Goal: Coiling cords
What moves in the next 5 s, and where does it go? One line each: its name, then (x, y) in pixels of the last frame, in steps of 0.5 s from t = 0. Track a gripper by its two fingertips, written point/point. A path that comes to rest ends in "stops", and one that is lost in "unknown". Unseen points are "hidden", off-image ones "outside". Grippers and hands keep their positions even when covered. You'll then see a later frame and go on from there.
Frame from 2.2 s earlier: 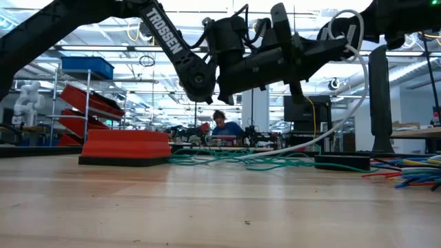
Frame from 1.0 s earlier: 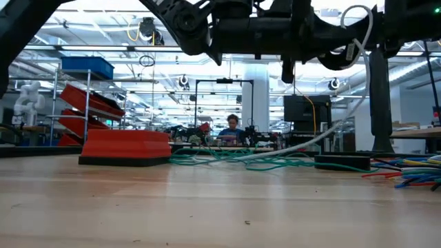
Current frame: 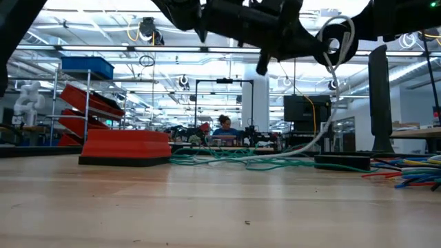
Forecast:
white cable: (324, 103) (321, 96) (318, 90) (320, 90) (310, 93) (293, 96) (276, 99) (263, 100) (254, 99) (248, 97) (245, 98)
black spool: (335, 45) (330, 30) (325, 16) (329, 19) (333, 34) (315, 37) (297, 39) (291, 43) stops
robot's left gripper: (322, 49)/(322, 49) (325, 36)/(325, 36) (324, 35)/(324, 35) (324, 35)/(324, 35) (315, 36)/(315, 36) (303, 42)/(303, 42) (290, 44)/(290, 44) (282, 45)/(282, 45) (276, 39)/(276, 39) (273, 33)/(273, 33) (272, 34)/(272, 34)
robot's right gripper: (330, 33)/(330, 33) (328, 17)/(328, 17) (321, 7)/(321, 7) (321, 13)/(321, 13) (331, 30)/(331, 30) (319, 38)/(319, 38) (300, 40)/(300, 40) (296, 45)/(296, 45) (291, 46)/(291, 46) (288, 43)/(288, 43) (285, 46)/(285, 46)

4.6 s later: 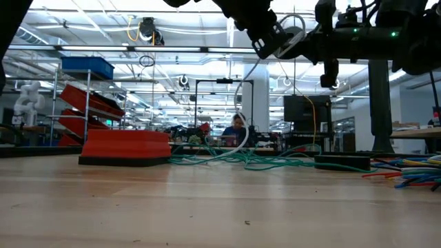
white cable: (247, 96) (245, 98) (241, 100) (245, 103) (256, 109) (274, 118) (289, 123) (300, 118) (320, 117) (322, 111) (324, 105)
black spool: (289, 43) (288, 45) (289, 47) (290, 48) (291, 59) (295, 61) (295, 62) (294, 52) (295, 59) (296, 34) (296, 9)
robot's left gripper: (273, 33)/(273, 33) (272, 34)/(272, 34) (263, 41)/(263, 41) (265, 52)/(265, 52) (270, 74)/(270, 74) (293, 110)/(294, 110) (309, 118)/(310, 119) (321, 110)/(322, 110) (339, 106)/(339, 106) (336, 110)/(336, 110) (339, 111)/(339, 111)
robot's right gripper: (287, 43)/(287, 43) (285, 46)/(285, 46) (287, 46)/(287, 46) (290, 46)/(290, 46) (289, 53)/(289, 53) (294, 54)/(294, 54) (293, 55)/(293, 55) (291, 45)/(291, 45) (292, 52)/(292, 52) (298, 30)/(298, 30) outside

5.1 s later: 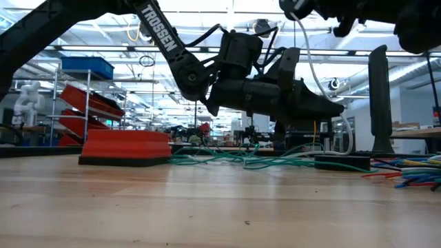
white cable: (324, 103) (325, 102) (326, 103) (327, 101) (329, 96) (328, 94) (327, 93) (328, 93) (329, 95) (329, 100) (322, 105)
black spool: (296, 4) (296, 1) (298, 0) (300, 0) hidden hidden hidden hidden (302, 15) (304, 27) (306, 40)
robot's left gripper: (340, 112)/(340, 112) (342, 111)/(342, 111) (338, 120)/(343, 113) (317, 132)/(325, 121) (305, 57)/(316, 54) (312, 38)/(321, 35) (311, 38)/(320, 36) (315, 46)/(323, 44) (318, 51)/(318, 51) (320, 57)/(320, 57) (307, 59)/(307, 59)
robot's right gripper: outside outside outside outside outside outside outside outside outside (294, 24)/(294, 24) (300, 29)/(300, 29)

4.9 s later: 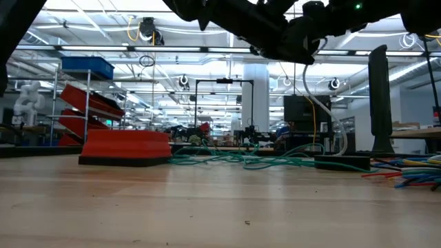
white cable: (322, 105) (322, 105) (316, 104) (318, 102) (325, 100) (327, 97) (328, 96) (328, 94) (328, 95) (329, 104) (327, 111)
black spool: (303, 37) (315, 50) (318, 58) (324, 47) (331, 23) (331, 16) (333, 11) (335, 7) (332, 12) (320, 37) (317, 54)
robot's left gripper: (309, 60)/(309, 60) (306, 38)/(306, 38) (298, 43)/(298, 43) (292, 54)/(292, 54) (315, 51)/(315, 51) (322, 50)/(324, 49) (327, 60)/(329, 60) (329, 71)/(331, 70) (329, 74)/(330, 74) (333, 70)/(333, 70) (330, 73)/(330, 73)
robot's right gripper: (298, 30)/(298, 30) (307, 40)/(307, 40) (310, 55)/(310, 55) (321, 36)/(321, 36) (324, 14)/(324, 14) (325, 8)/(325, 8) (328, 2)/(328, 2) outside outside (314, 28)/(314, 28) (310, 50)/(310, 50)

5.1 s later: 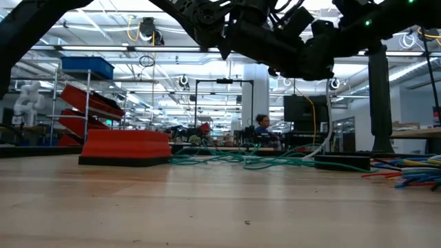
white cable: (327, 112) (325, 112) (333, 119) (336, 121) (337, 117) (336, 114) (335, 112) (335, 111) (335, 109) (337, 108) (341, 115)
black spool: (318, 56) (322, 65) (331, 80) (336, 84) (338, 76) (338, 70) (337, 67) (336, 64) (334, 58) (329, 58) (330, 69)
robot's left gripper: (330, 73)/(330, 73) (327, 76)/(327, 76) (326, 77)/(326, 77) (322, 81)/(322, 81) (315, 96)/(316, 95) (322, 104)/(329, 97) (323, 101)/(331, 95) (321, 107)/(329, 101) (330, 99)/(331, 99) (337, 90)/(337, 90) (347, 84)/(347, 84)
robot's right gripper: (311, 56)/(311, 56) (319, 60)/(319, 60) (326, 73)/(326, 73) (328, 79)/(328, 79) (333, 65)/(333, 65) (331, 59)/(331, 59) (331, 59)/(331, 59) (328, 53)/(328, 53) (327, 50)/(327, 50) (321, 50)/(321, 50) (326, 65)/(326, 65)

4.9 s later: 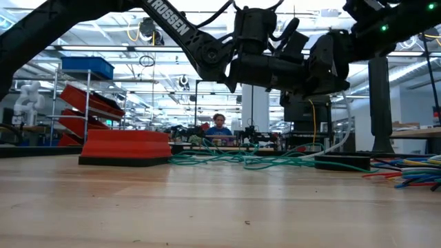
white cable: (340, 112) (342, 124) (342, 127) (343, 129) (339, 128) (335, 127) (330, 125) (327, 121) (314, 114) (309, 113) (303, 111)
black spool: (329, 65) (335, 84) (339, 93) (346, 103) (351, 103) (355, 104) (360, 99) (349, 68) (342, 30) (345, 27) (347, 23)
robot's left gripper: (346, 84)/(346, 84) (351, 78)/(351, 78) (351, 84)/(352, 83) (350, 88)/(351, 88) (348, 86)/(348, 86) (338, 93)/(338, 93) (326, 100)/(326, 99) (329, 97)/(329, 94) (330, 93)/(329, 90) (323, 82)/(323, 80) (317, 76)/(316, 74)
robot's right gripper: (324, 61)/(324, 61) (329, 76)/(329, 76) (331, 84)/(331, 84) (335, 93)/(335, 93) (335, 98)/(335, 98) (338, 92)/(338, 92) (343, 88)/(343, 88) (334, 55)/(334, 55) (331, 20)/(331, 20) (335, 13)/(335, 13) (340, 9)/(340, 9)

